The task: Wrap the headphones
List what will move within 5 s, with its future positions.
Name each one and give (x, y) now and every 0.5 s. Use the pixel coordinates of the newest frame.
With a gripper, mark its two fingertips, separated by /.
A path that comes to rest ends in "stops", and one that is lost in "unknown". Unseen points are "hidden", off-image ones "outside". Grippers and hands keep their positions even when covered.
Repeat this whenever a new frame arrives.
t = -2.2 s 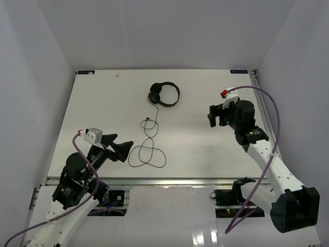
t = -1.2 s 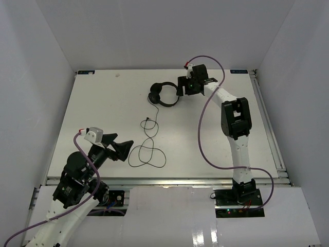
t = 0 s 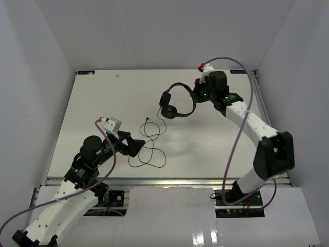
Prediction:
black headphones: (177, 101) (207, 95) (210, 96) (210, 92) (210, 86) (214, 73) (219, 59) (216, 60) (210, 67) (204, 80) (201, 89)
thin black headphone cable: (150, 143) (158, 144) (159, 144) (159, 144) (160, 142) (162, 138) (165, 134) (165, 137) (165, 141) (166, 146) (165, 145)
robot's left gripper: (131, 133)/(145, 140) (160, 136)/(168, 150) (164, 133)/(170, 149) (171, 134)/(172, 138) (169, 128)/(175, 141) (177, 130)/(177, 130) (185, 120)/(185, 120) (191, 130)/(191, 130) (188, 139)/(188, 139) (195, 154)/(195, 154) (196, 140)/(196, 140)
robot's right gripper: (191, 94)/(191, 94) (224, 87)/(224, 87) (224, 83)/(224, 83) (224, 77)/(224, 77) (222, 73)/(222, 73) (227, 67)/(227, 67) (231, 61)/(231, 61) (231, 64)/(231, 64) (227, 75)/(227, 75) (227, 81)/(227, 81) (219, 89)/(219, 89)

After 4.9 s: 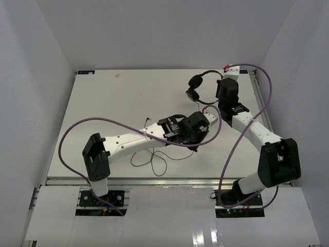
black headphones: (203, 87) (195, 96) (189, 111) (189, 119) (189, 123) (191, 113) (192, 103) (193, 97) (194, 88) (195, 84) (198, 89)
thin black headphone cable: (166, 146) (162, 142) (162, 141) (162, 137) (161, 137) (161, 136) (162, 135) (163, 133) (165, 129) (170, 131) (175, 133)
robot's left gripper: (197, 146)/(197, 146) (186, 127)/(186, 127) (177, 113)/(177, 113) (164, 111)/(164, 111) (166, 114)/(166, 114) (168, 113)/(173, 116) (163, 119)/(174, 126) (160, 135)/(169, 145) (168, 144)/(168, 144) (182, 146)/(182, 146) (188, 142)/(188, 142)
robot's right gripper: (224, 86)/(224, 86) (211, 91)/(211, 91) (201, 98)/(201, 98) (199, 103)/(199, 103) (196, 108)/(196, 108) (197, 103)/(197, 103) (203, 89)/(203, 89) (205, 85)/(205, 85) (207, 81)/(207, 81) (214, 77)/(214, 77) (219, 88)/(219, 88)

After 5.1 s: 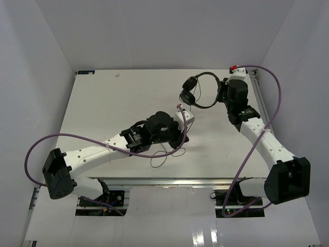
black headphones: (198, 90) (193, 105) (188, 119) (186, 119) (186, 114) (189, 104) (191, 101) (193, 97) (194, 85) (198, 76) (201, 82)
thin black headphone cable: (175, 133) (169, 131) (163, 130) (162, 130) (168, 125) (172, 117) (173, 115) (175, 114) (180, 114) (189, 119) (192, 123)
robot's left gripper: (189, 139)/(189, 139) (181, 122)/(181, 122) (170, 114)/(170, 114) (163, 118)/(165, 119) (159, 109)/(171, 119) (151, 126)/(163, 137) (153, 130)/(163, 140) (168, 132)/(168, 132) (178, 151)/(178, 151) (185, 164)/(185, 164) (189, 164)/(189, 164)
robot's right gripper: (219, 89)/(219, 89) (212, 96)/(212, 96) (198, 107)/(198, 107) (196, 104)/(196, 104) (194, 104)/(194, 104) (197, 98)/(197, 98) (198, 95)/(198, 95) (199, 94)/(199, 94) (204, 84)/(204, 84) (214, 76)/(214, 76) (220, 84)/(220, 84)

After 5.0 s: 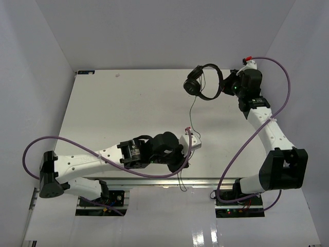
black headphones: (201, 82) (199, 101) (196, 115) (194, 119) (191, 108) (186, 93) (188, 92) (194, 95) (192, 106) (187, 119) (193, 131)
thin black headphone cable: (192, 123) (190, 126) (184, 127) (178, 126) (177, 120) (180, 109) (189, 113) (193, 113) (190, 116) (184, 120) (177, 122)
robot's left gripper: (189, 165)/(189, 165) (193, 134)/(193, 134) (174, 108)/(174, 108) (169, 104)/(169, 104) (167, 111)/(167, 111) (188, 118)/(188, 118) (201, 122)/(201, 122) (212, 116)/(212, 116) (209, 108)/(209, 108) (194, 93)/(194, 93) (162, 83)/(162, 83)
robot's right gripper: (220, 83)/(220, 83) (216, 98)/(216, 98) (210, 103)/(210, 103) (205, 108)/(205, 108) (206, 96)/(206, 96) (201, 90)/(201, 90) (202, 91)/(202, 91) (204, 96)/(204, 96) (204, 100)/(204, 100) (199, 109)/(199, 109) (198, 113)/(198, 113)

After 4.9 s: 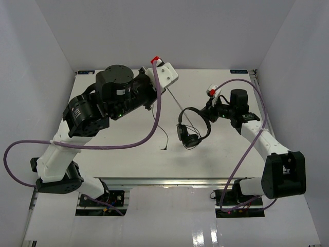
black headphones: (192, 129) (201, 139) (206, 125) (203, 94) (198, 73) (192, 72) (193, 76) (191, 85) (189, 90) (184, 95) (177, 106)
thin black headphone cable: (177, 121) (179, 126) (182, 121) (181, 106) (178, 97) (181, 98) (181, 101) (177, 106) (174, 110) (170, 113) (166, 115)
robot's left gripper: (163, 84)/(163, 84) (144, 89)/(144, 89) (140, 102)/(140, 102) (157, 113)/(157, 113) (171, 110)/(171, 110) (188, 117)/(188, 117) (187, 111)/(187, 111) (181, 106)/(181, 106) (173, 108)/(173, 108) (163, 100)/(165, 102) (156, 92)/(161, 96)
robot's right gripper: (198, 112)/(198, 112) (204, 118)/(204, 118) (208, 103)/(208, 103) (216, 75)/(216, 75) (206, 71)/(206, 71) (207, 72)/(207, 72) (215, 74)/(215, 74) (210, 77)/(210, 77) (205, 78)/(205, 78) (201, 83)/(201, 83) (191, 96)/(191, 96)

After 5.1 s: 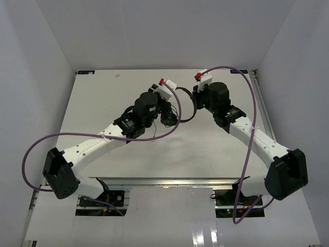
black headphones: (176, 107) (173, 114) (176, 115) (176, 111) (176, 107) (175, 100) (182, 93) (185, 98) (188, 109) (187, 121) (185, 125)
thin black headphone cable: (166, 115) (165, 118) (168, 116) (169, 113) (169, 109) (169, 103) (176, 97) (179, 104) (180, 117) (183, 128) (187, 131)
robot's left gripper: (156, 92)/(161, 95) (153, 89)/(160, 92) (137, 94)/(152, 100) (148, 113)/(159, 122) (161, 118)/(163, 121) (172, 130)/(172, 130) (179, 139)/(179, 139) (190, 137)/(190, 137) (193, 141)/(193, 141) (192, 132)/(194, 131) (197, 120)/(201, 118)
robot's right gripper: (190, 96)/(190, 96) (185, 101)/(185, 101) (188, 101)/(188, 101) (187, 97)/(187, 97) (187, 98)/(187, 98) (187, 93)/(187, 93) (199, 91)/(199, 91) (206, 93)/(206, 93) (205, 107)/(205, 107) (203, 116)/(203, 116) (201, 120)/(201, 120)

